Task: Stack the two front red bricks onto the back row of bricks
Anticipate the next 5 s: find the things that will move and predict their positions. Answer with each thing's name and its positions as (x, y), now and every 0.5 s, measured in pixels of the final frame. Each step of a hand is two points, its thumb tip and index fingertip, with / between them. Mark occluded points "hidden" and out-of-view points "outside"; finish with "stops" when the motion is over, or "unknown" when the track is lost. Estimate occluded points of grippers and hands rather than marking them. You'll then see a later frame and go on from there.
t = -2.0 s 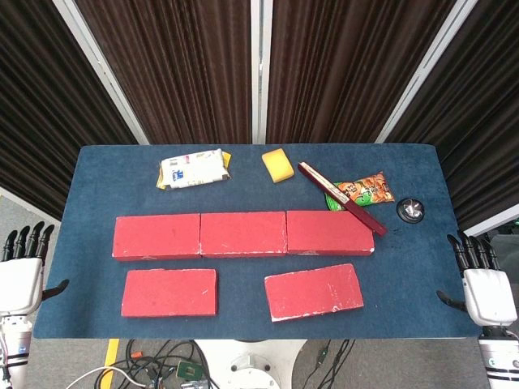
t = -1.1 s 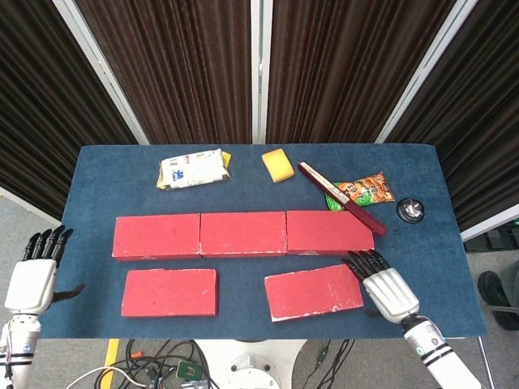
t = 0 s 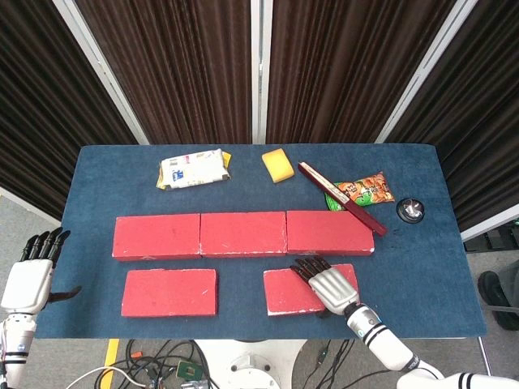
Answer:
red brick: (311, 289) (310, 289) (310, 285) (309, 286) (310, 283) (306, 260) (291, 225) (278, 228) (277, 229) stops
left robot hand: (81, 287)/(70, 232) (79, 287)/(69, 232) (79, 289)/(67, 233) (80, 289)/(68, 234) (80, 290)/(70, 234) (78, 289)/(68, 234) (74, 290)/(63, 234) (73, 289)/(61, 233) stops
right robot hand: (317, 314)/(290, 267) (312, 314)/(287, 265) (312, 311)/(290, 262) (312, 311)/(290, 262) (314, 308)/(291, 258) (310, 285)/(286, 232) (293, 250)/(271, 198) (280, 252)/(260, 202) (279, 253)/(259, 204) stops

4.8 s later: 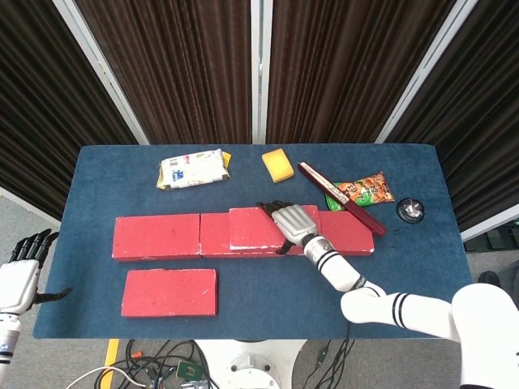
left robot hand: (71, 288)/(58, 233) (71, 289)/(58, 233) (69, 289)/(57, 234) (69, 289)/(56, 234) (69, 289)/(56, 234) (85, 295)/(78, 238) (119, 308)/(121, 251) (153, 319)/(162, 261) (168, 322)/(180, 266) (175, 323)/(189, 267) (176, 320)/(190, 266)
right robot hand: (276, 252)/(256, 203) (276, 253)/(257, 203) (275, 252)/(256, 203) (276, 255)/(256, 205) (276, 254)/(257, 203) (296, 245)/(278, 189) (329, 240)/(318, 178) (349, 235)/(345, 171) (353, 234)/(351, 170) stops

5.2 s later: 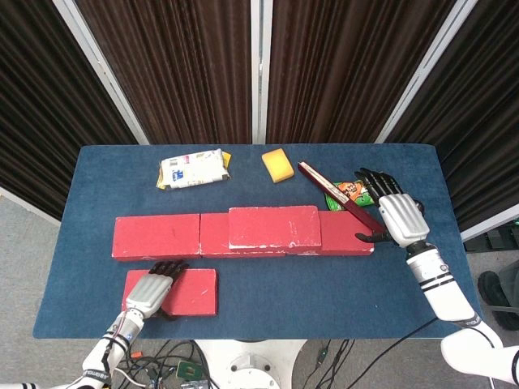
red brick: (170, 293) (170, 293) (170, 293) (170, 296) (147, 277) (155, 241) (172, 229) (178, 230) (181, 229) stops
left robot hand: (176, 318)/(189, 265) (174, 319)/(188, 266) (174, 320)/(187, 267) (173, 321)/(185, 267) (154, 305)/(161, 247) (161, 267)/(170, 213) (176, 253)/(188, 203) (183, 253)/(195, 203) (185, 252)/(198, 203) stops
right robot hand: (355, 235)/(354, 173) (357, 236)/(356, 173) (357, 236)/(357, 174) (358, 236)/(357, 174) (360, 233)/(362, 171) (367, 233)/(369, 169) (370, 234)/(373, 171) stops

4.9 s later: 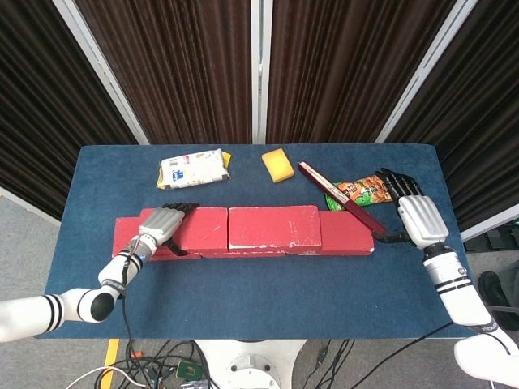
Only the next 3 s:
robot's left hand: (190, 228) (191, 228) (192, 228) (192, 227) (194, 228) (194, 226) (172, 221)
robot's right hand: (379, 202) (379, 202) (379, 202) (378, 202) (379, 202) (381, 202) (398, 213)

